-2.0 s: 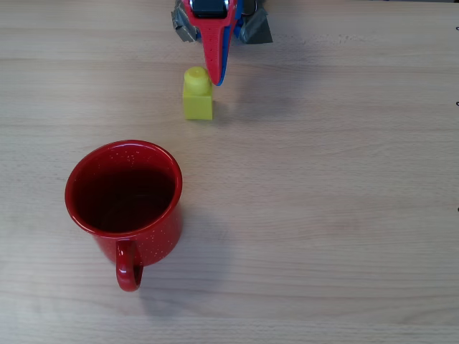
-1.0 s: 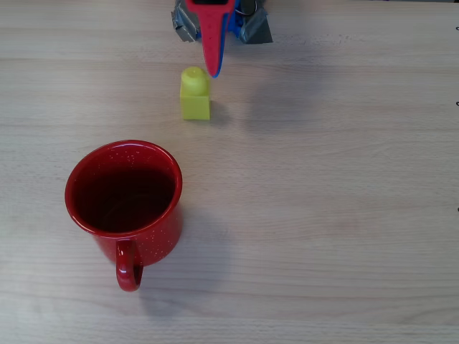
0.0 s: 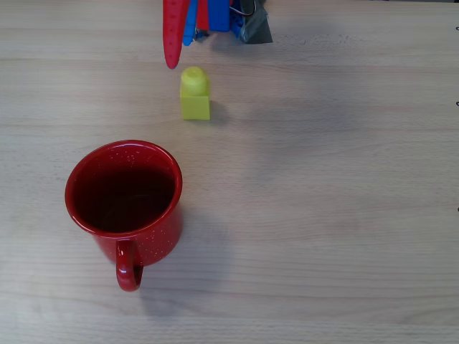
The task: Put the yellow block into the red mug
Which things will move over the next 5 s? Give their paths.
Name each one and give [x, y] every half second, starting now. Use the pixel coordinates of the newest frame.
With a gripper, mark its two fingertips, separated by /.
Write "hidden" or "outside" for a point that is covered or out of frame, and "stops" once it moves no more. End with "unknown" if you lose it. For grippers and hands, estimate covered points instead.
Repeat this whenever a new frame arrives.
yellow block: [195, 95] [195, 95] [195, 95] [195, 95] [195, 95] [193, 94] [190, 94] [186, 93] [181, 87] [176, 82] [164, 91]
red and blue gripper: [171, 67]/[187, 44] [174, 61]/[180, 29] [180, 60]/[173, 20] [197, 76]/[171, 43] [213, 92]/[169, 66] [215, 99]/[169, 77] [207, 100]/[171, 82] [198, 101]/[173, 85] [185, 98]/[176, 78] [172, 95]/[178, 71] [154, 106]/[171, 79]

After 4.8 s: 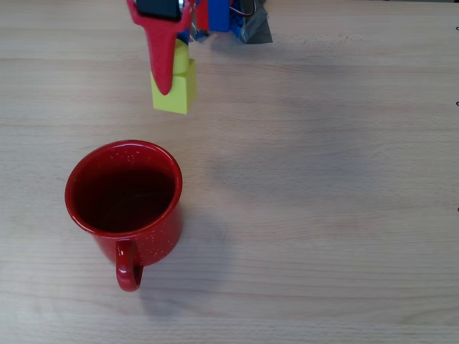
yellow block: [174, 79] [151, 110] [130, 143] [120, 177] [125, 198] [135, 213] [141, 211] stops
red and blue gripper: [164, 93]/[179, 67] [138, 124]/[160, 97] [114, 157]/[142, 128] [103, 191]/[133, 160] [100, 213]/[134, 177] [86, 220]/[132, 181] [122, 182]/[130, 178] [116, 149]/[123, 149] [170, 76]/[175, 79] [208, 65]/[211, 68] [222, 75]/[224, 77]

